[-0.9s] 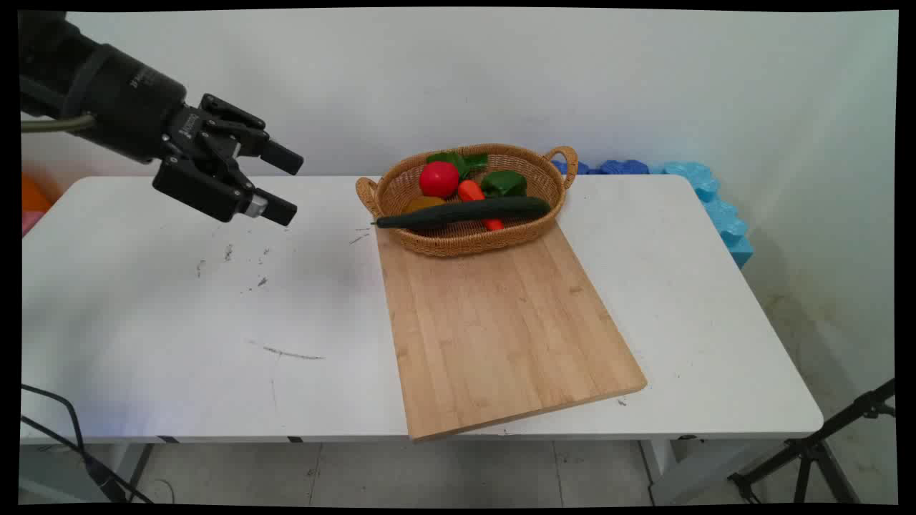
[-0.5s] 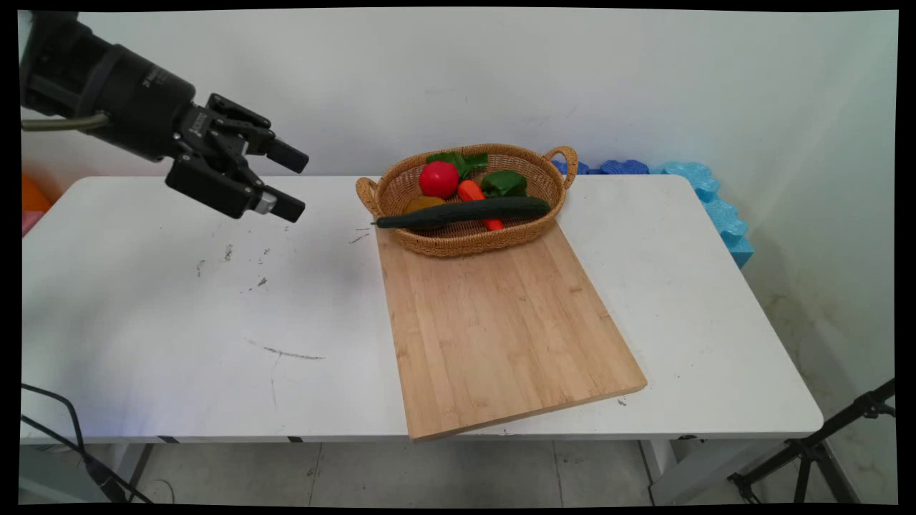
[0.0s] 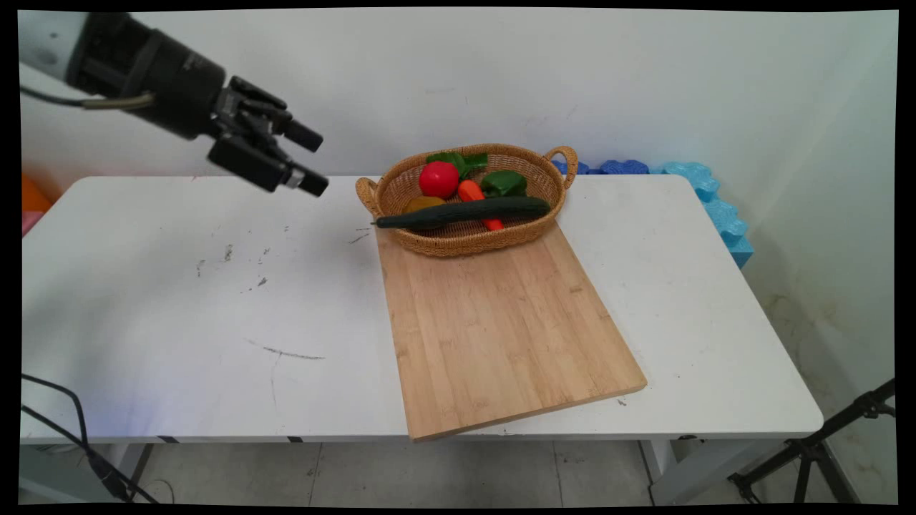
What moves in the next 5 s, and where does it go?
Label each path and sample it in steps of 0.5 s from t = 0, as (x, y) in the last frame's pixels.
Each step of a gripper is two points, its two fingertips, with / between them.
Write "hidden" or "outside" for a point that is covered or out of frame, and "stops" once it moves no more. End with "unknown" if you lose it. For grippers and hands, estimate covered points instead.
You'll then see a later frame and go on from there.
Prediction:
long dark green cucumber: (467, 212) (467, 212) (467, 212) (467, 212) (467, 212) (467, 212) (467, 212) (467, 210) (465, 188) (463, 165) (462, 157)
black two-finger gripper: (323, 187)/(319, 143) (373, 171)/(355, 132) (404, 180)/(382, 143) (426, 190)/(404, 157) (447, 200)/(425, 170) (463, 209)/(441, 181) (468, 212)/(448, 186) (469, 213)/(455, 196) (467, 189)/(457, 176) (465, 166)/(460, 155) (463, 156)/(459, 147)

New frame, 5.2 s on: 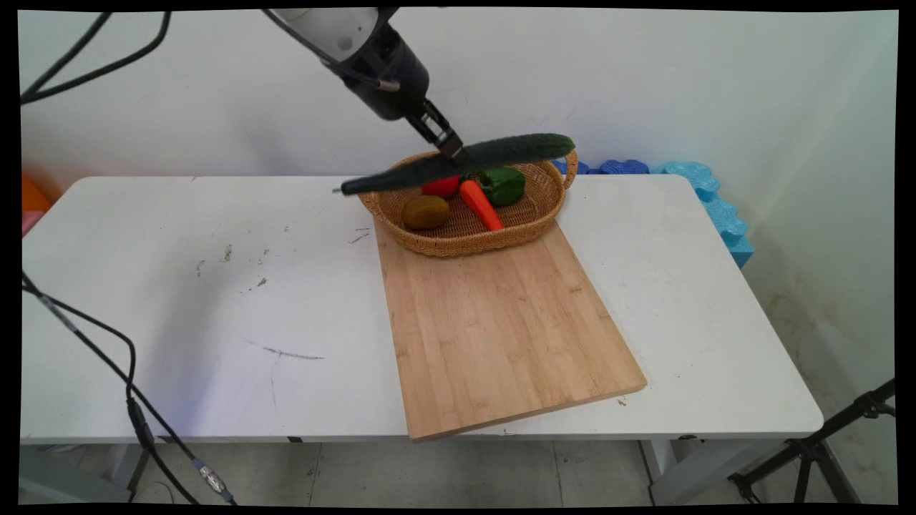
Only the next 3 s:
long dark green cucumber: (462, 162) (462, 201) (461, 237) (465, 260) (472, 273) (479, 284) (485, 295)
black two-finger gripper: (462, 160)/(458, 150) (461, 201)/(458, 190) (461, 240)/(458, 229) (465, 264)/(462, 253) (472, 276)/(469, 265) (479, 287)/(476, 275) (485, 296)/(482, 285)

